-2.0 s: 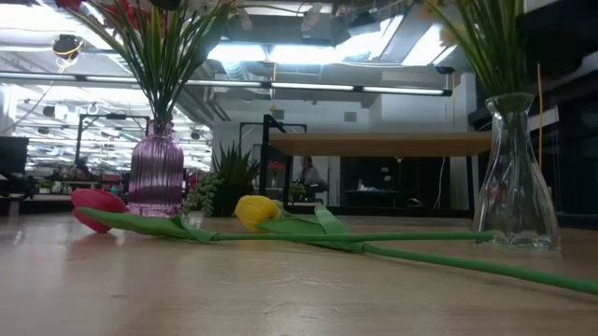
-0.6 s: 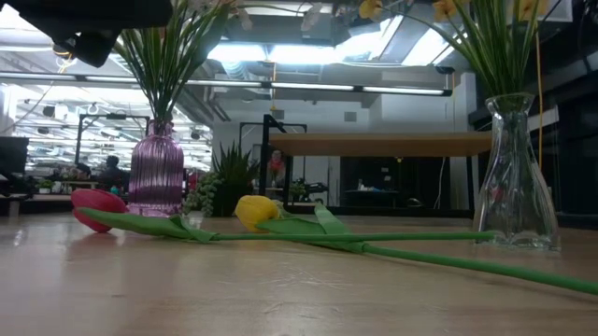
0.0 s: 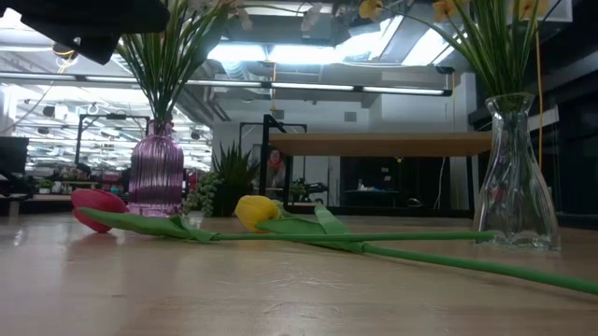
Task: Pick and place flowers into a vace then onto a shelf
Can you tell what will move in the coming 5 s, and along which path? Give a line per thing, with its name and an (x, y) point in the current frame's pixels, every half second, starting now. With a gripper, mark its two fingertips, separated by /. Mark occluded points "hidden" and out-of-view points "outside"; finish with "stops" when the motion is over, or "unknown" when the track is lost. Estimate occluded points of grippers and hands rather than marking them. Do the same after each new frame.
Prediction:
robot's left gripper: (167, 19)/(167, 18) (160, 67)/(159, 67) (152, 174)/(151, 174) (151, 148)/(151, 148) (147, 152)/(146, 152) (158, 148)/(157, 148) (248, 114)/(247, 114) (288, 178)/(288, 179) (290, 170)/(286, 175) (280, 175)/(261, 194) (289, 195)/(272, 210)
robot's right gripper: outside outside outside outside outside outside outside outside stops

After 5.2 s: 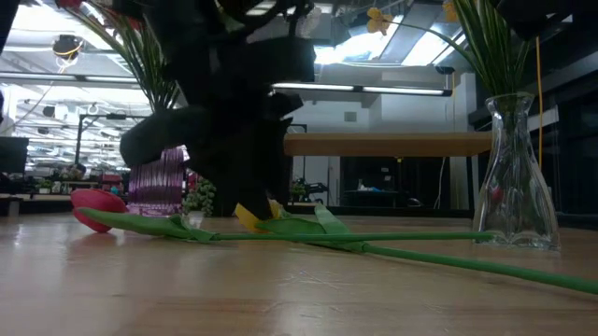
yellow tulip: (366, 247) (368, 240) (370, 242) (366, 243) (369, 244) (371, 245) (391, 198) (423, 120) (454, 41) (491, 4) (501, 31)
red tulip: (229, 234) (227, 233) (227, 234) (232, 235) (234, 236) (236, 236) (238, 237) (240, 238) stops
robot's left gripper: (287, 202)/(270, 216) (278, 216)/(263, 226) (289, 213)/(272, 224) (280, 225)/(261, 230) (293, 227)/(272, 238) (298, 229)/(284, 239) (289, 228)/(289, 228) (311, 137)/(310, 137) outside outside outside
robot's right gripper: (518, 0)/(515, 3) (518, 0)/(515, 3) (518, 0)/(515, 3) outside/(514, 2) outside/(514, 1) outside/(514, 2) outside outside outside outside outside

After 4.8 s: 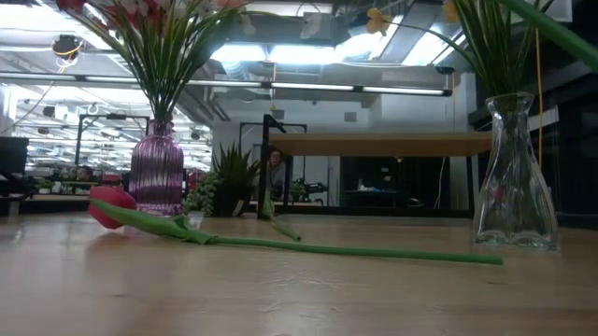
yellow tulip: (514, 4) (481, 71) (482, 70) (485, 67) (482, 77) (508, 47) (515, 41) (521, 38) hidden hidden hidden
robot's left gripper: outside outside outside outside outside outside outside outside outside (283, 6)/(282, 6) outside

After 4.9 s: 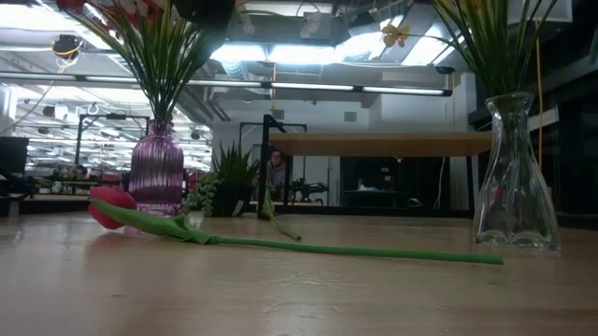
yellow tulip: hidden (549, 14) (532, 11) (517, 10) (509, 18) (507, 32) (508, 41) (510, 47) (510, 52) (511, 58) (515, 54)
robot's right gripper: outside outside outside outside (497, 8)/(497, 9) (504, 20)/(502, 30) (506, 25)/(503, 35) (507, 38)/(507, 39) (493, 63)/(493, 63) (496, 77)/(496, 77) (497, 89)/(497, 89)

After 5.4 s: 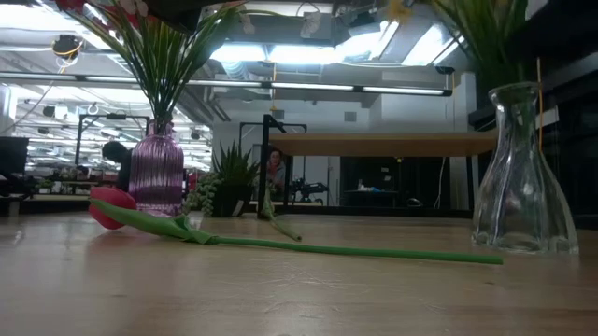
yellow tulip: (519, 51) (521, 55) (523, 61) (520, 64) stops
robot's left gripper: outside outside outside outside (293, 42)/(293, 42) (311, 14)/(311, 14) (289, 103)/(289, 102) (291, 169)/(292, 169) (288, 177)/(299, 177) (281, 203)/(314, 200) (273, 235)/(303, 233)
robot's right gripper: (502, 47)/(498, 54) (526, 32)/(513, 48) (553, 26)/(535, 44) outside/(580, 22) outside outside (592, 35)/(591, 35) (591, 46)/(591, 46) (593, 45)/(589, 47) outside/(594, 54) outside/(594, 54)

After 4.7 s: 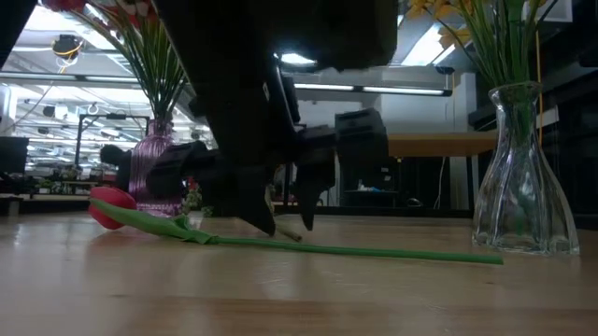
red tulip: (243, 240) (243, 240) (243, 240) (217, 253) (194, 262) stops
cream flower: (275, 219) (286, 219) (298, 219) (303, 217) (311, 199) (325, 127) (344, 31) hidden hidden hidden hidden
robot's left gripper: (277, 227)/(310, 223) (268, 238)/(293, 238) (252, 246)/(261, 247) (235, 238)/(236, 238) (249, 188)/(249, 188) (261, 93)/(261, 93) (306, 40)/(306, 40) outside outside outside outside
robot's right gripper: outside/(594, 54) outside/(594, 54) outside/(596, 57) outside/(596, 57) outside/(596, 57) outside/(596, 55) outside outside outside outside outside

